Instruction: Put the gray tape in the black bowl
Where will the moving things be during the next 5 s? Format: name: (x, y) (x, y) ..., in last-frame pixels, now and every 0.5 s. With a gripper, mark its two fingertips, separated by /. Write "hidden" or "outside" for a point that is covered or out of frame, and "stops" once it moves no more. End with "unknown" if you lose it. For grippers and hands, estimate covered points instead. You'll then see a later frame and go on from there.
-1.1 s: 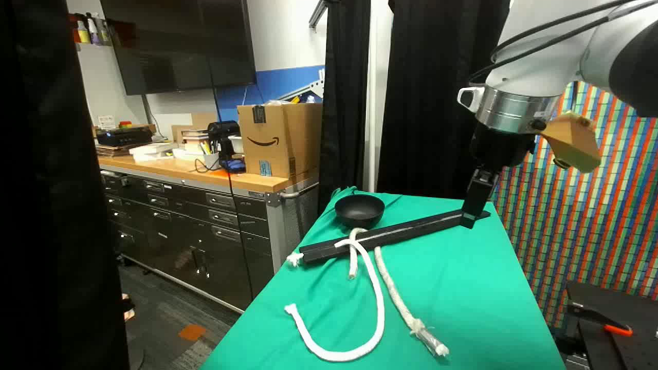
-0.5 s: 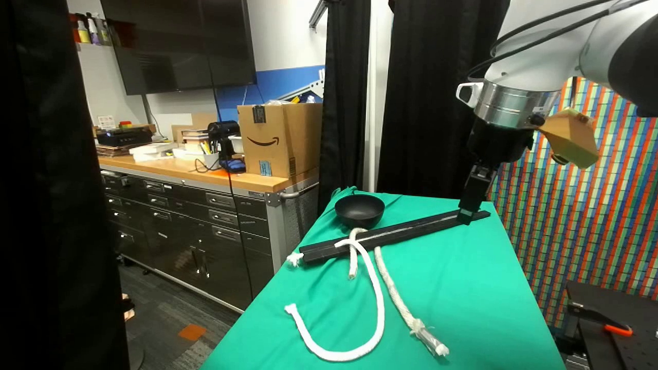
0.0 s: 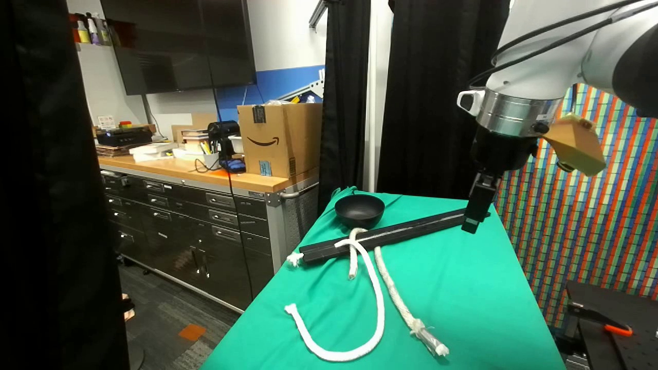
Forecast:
gray tape roll: hidden hidden hidden hidden hidden hidden hidden hidden (503, 369) (491, 317) (454, 223)
gripper: (478, 203)/(468, 229) (492, 239)/(487, 271) (516, 288)/(516, 327) (515, 330)/outside (515, 350)/outside outside outside outside outside (503, 329)/(502, 336) (454, 206)/(451, 210)

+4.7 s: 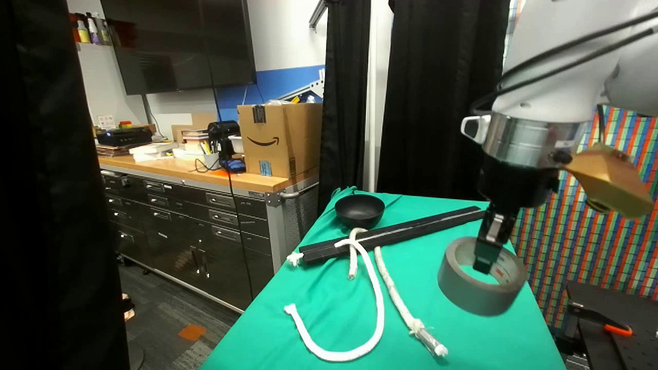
gray tape roll: (481, 275) (430, 177) (399, 160) (369, 149) (353, 153) (349, 168) (351, 175) (352, 173) (360, 176) (368, 180) (364, 183)
gripper: (484, 269)/(482, 274) (437, 173)/(433, 176) (403, 140)/(399, 141) (379, 140)/(375, 141) (367, 160)/(362, 160) (365, 175)/(361, 175) (367, 184)/(362, 184) (366, 182)/(362, 182) (376, 185)/(372, 184) (384, 186)/(380, 186) (381, 190)/(377, 190)

